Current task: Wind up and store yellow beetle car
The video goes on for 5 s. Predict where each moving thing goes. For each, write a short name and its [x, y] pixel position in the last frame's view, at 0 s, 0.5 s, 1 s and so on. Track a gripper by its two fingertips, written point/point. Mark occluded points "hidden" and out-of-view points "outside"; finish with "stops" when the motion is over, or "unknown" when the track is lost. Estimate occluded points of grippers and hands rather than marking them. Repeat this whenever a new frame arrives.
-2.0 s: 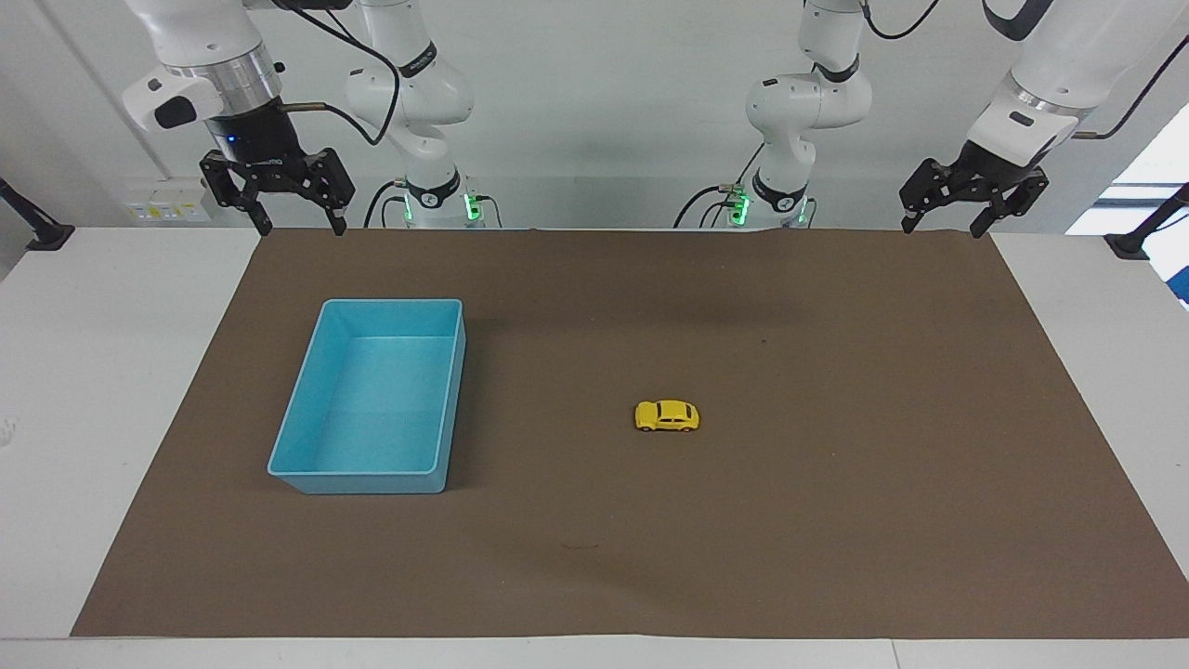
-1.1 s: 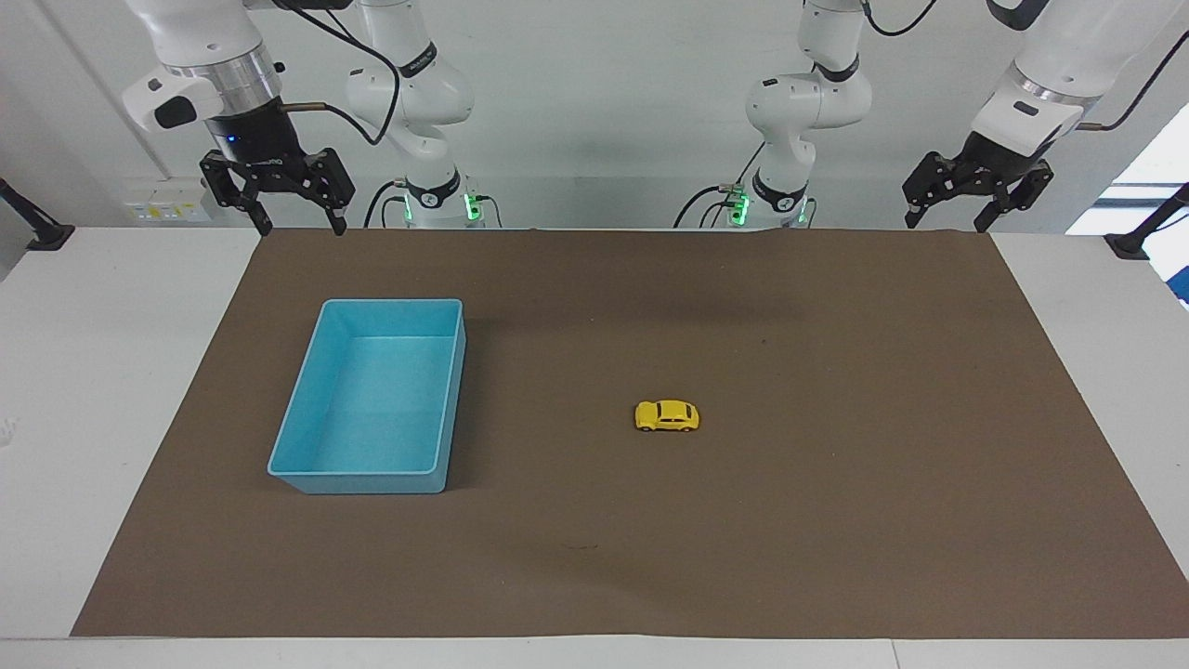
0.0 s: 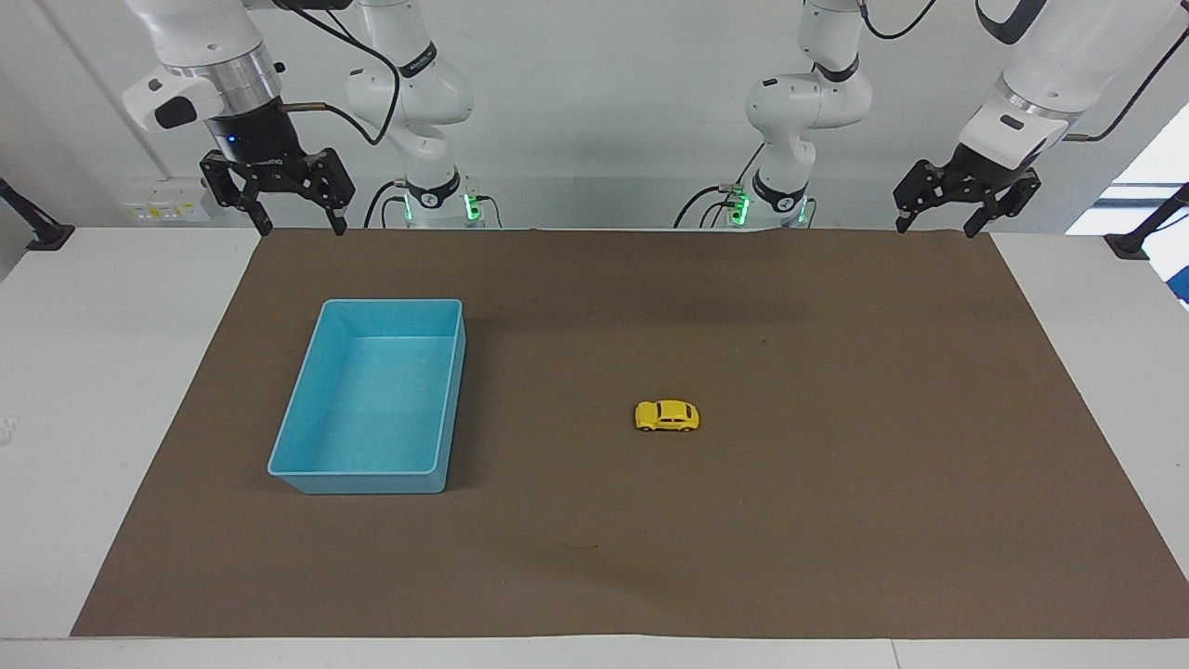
robot's left gripper: [907, 226]/[970, 230] [892, 232]/[954, 234] [857, 257]/[916, 254] [844, 278]/[896, 266] [823, 303]/[865, 282] [796, 329]/[820, 295] [793, 362]/[785, 317] [747, 385]/[731, 338] [708, 403]/[695, 357] [678, 420]/[669, 374] [676, 431]/[666, 385]

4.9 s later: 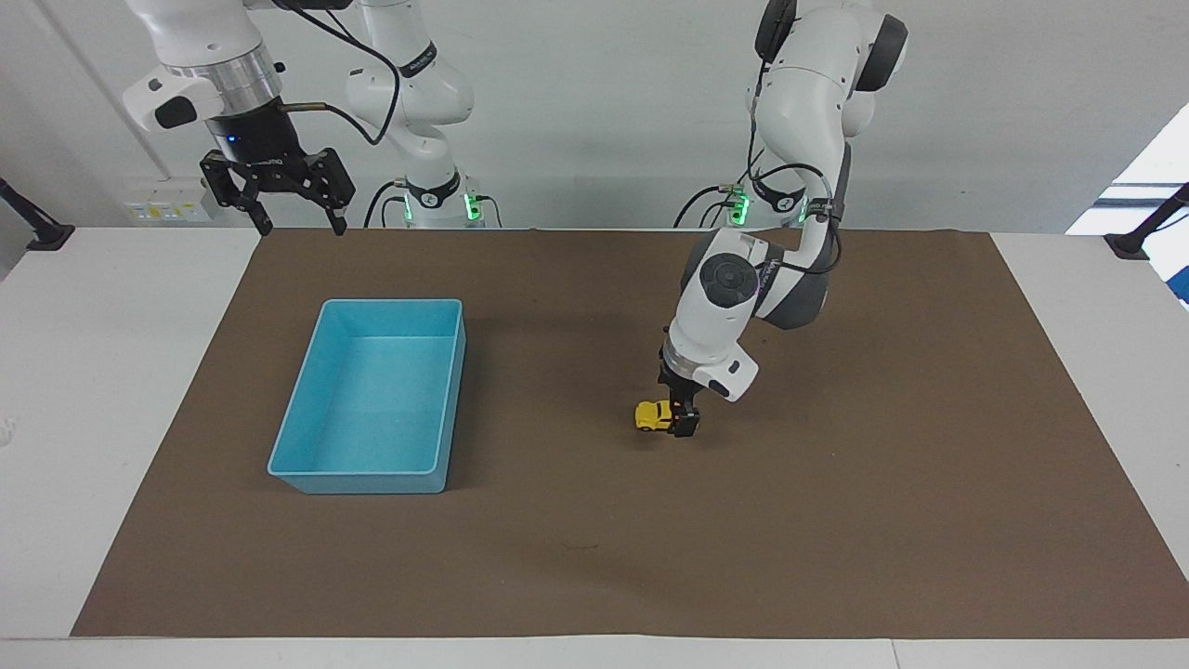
yellow beetle toy car: [667, 416] [667, 416] [667, 416] [667, 416] [667, 416] [676, 417] [702, 418] [728, 420] [745, 421] [739, 422] [638, 427]
robot's left gripper: [675, 431]/[665, 385] [678, 432]/[667, 387] [683, 436]/[670, 390] [679, 431]/[670, 402] [678, 428]/[672, 407] [681, 429]/[675, 407] [707, 430]/[700, 408] [735, 432]/[728, 409] [757, 433]/[750, 411] [769, 442]/[760, 412] [786, 457]/[770, 411]

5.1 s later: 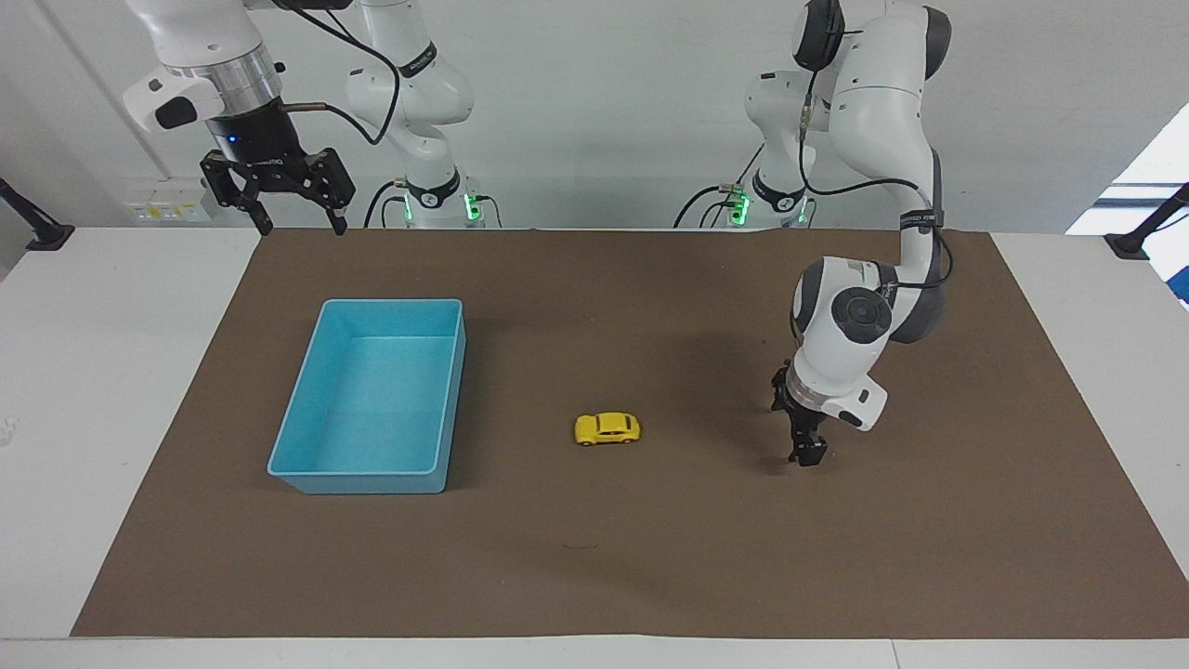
yellow beetle toy car: [606, 429] [492, 437] [488, 435] stops
robot's left gripper: [795, 458]/[778, 412] [799, 457]/[781, 410] [800, 456]/[784, 409] [809, 440]/[800, 393] [825, 427]/[824, 381] [855, 397]/[868, 356] [880, 362]/[912, 331] [905, 322]/[955, 306] [907, 282]/[967, 278] [912, 241]/[976, 238] [926, 207]/[992, 204]
robot's right gripper: [270, 229]/[339, 229] [270, 229]/[339, 229] [269, 229]/[339, 229] [270, 229]/[339, 229] [286, 228]/[358, 222] [305, 216]/[375, 205] [307, 233]/[376, 208] [348, 267]/[406, 232] [381, 289]/[429, 248] [400, 305]/[441, 261] [431, 337]/[459, 288]

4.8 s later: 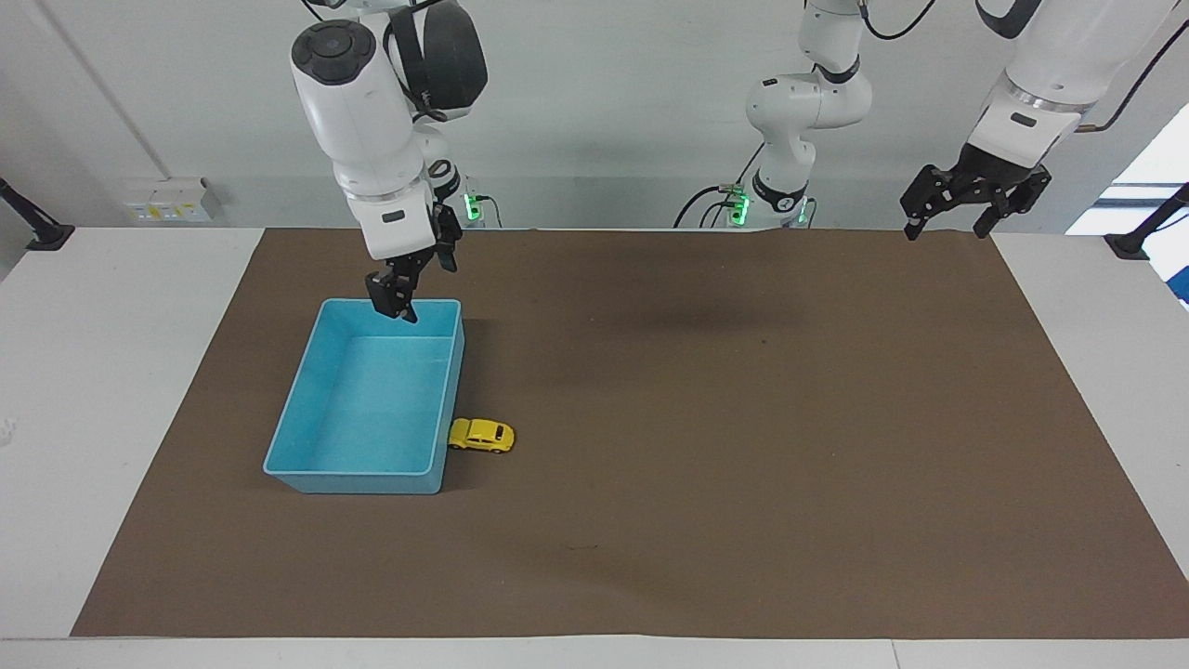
robot's left gripper: [922, 221]/[987, 218] [924, 201]/[989, 199] [908, 210]/[971, 209] stops
robot's right gripper: [420, 329]/[452, 280] [449, 348]/[474, 299] [453, 374]/[472, 323] [465, 397]/[479, 346] [469, 407]/[482, 357] [474, 422]/[487, 374] [473, 435]/[484, 387] [480, 445]/[491, 399] [482, 447]/[491, 401] [482, 445]/[490, 405] [484, 447]/[491, 416]

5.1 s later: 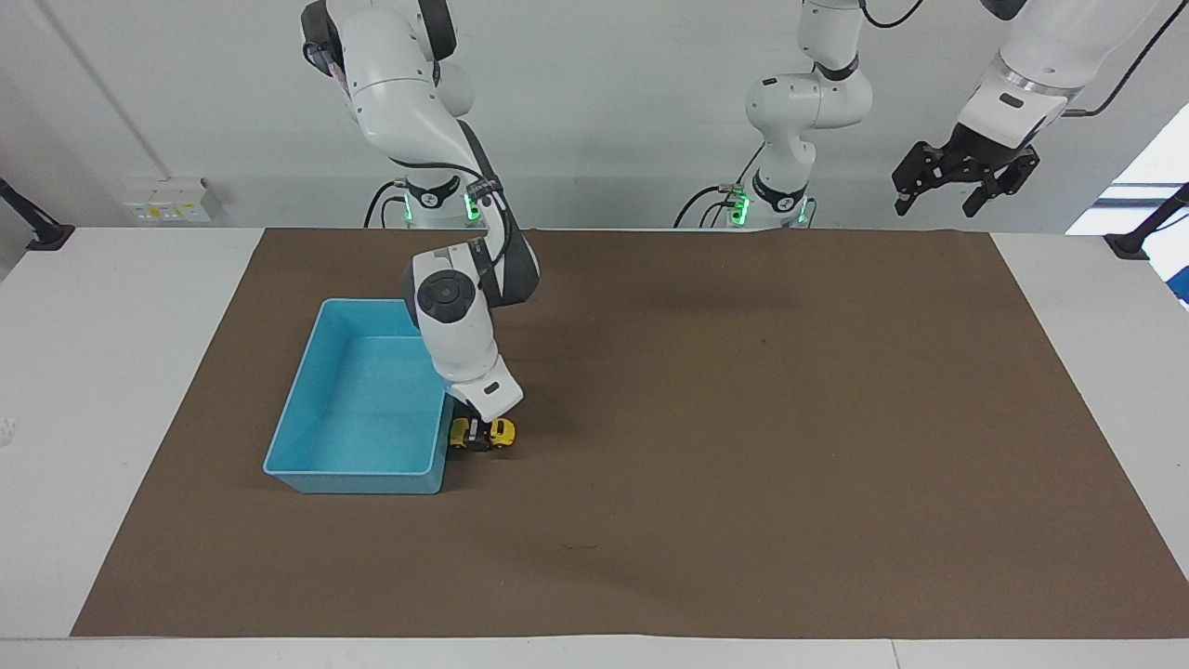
yellow beetle toy car: [483, 433] [485, 433] [487, 433] [488, 426] [490, 405] [470, 384] [425, 380] [407, 371] [387, 370] [380, 375] [383, 381]
robot's right gripper: [485, 446]/[491, 417] [487, 444]/[491, 420] [495, 445]/[500, 421] [495, 440]/[501, 416] [493, 421]/[499, 396] [478, 394]/[486, 368] [425, 396]/[432, 369] [410, 384]/[418, 359] [387, 380]/[395, 357] [381, 387]/[389, 364] [386, 393]/[393, 370]

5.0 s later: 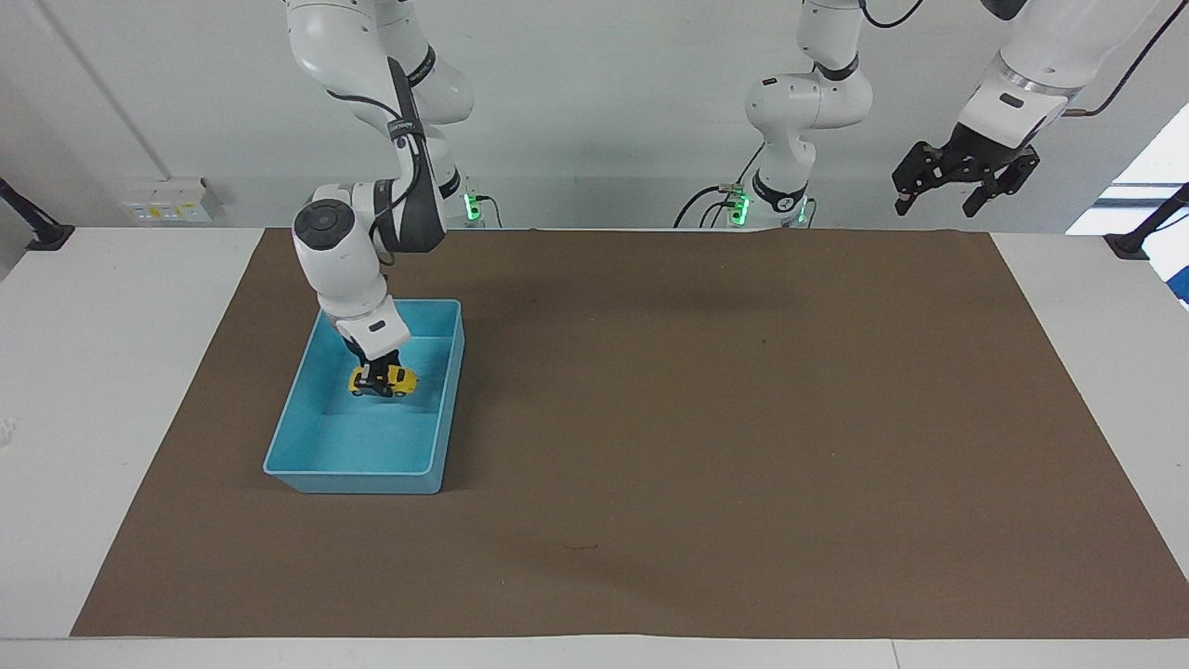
yellow beetle toy car: [383, 381] [388, 388] [390, 391] [388, 407] stops
robot's right gripper: [385, 392]/[393, 370] [391, 400]/[398, 377] [390, 405]/[399, 375] [386, 409]/[400, 368] [382, 408]/[397, 364] [380, 404]/[398, 359] [373, 400]/[393, 354] [375, 393]/[398, 346] [364, 378]/[394, 332] [344, 352]/[387, 310] [327, 335]/[381, 299]

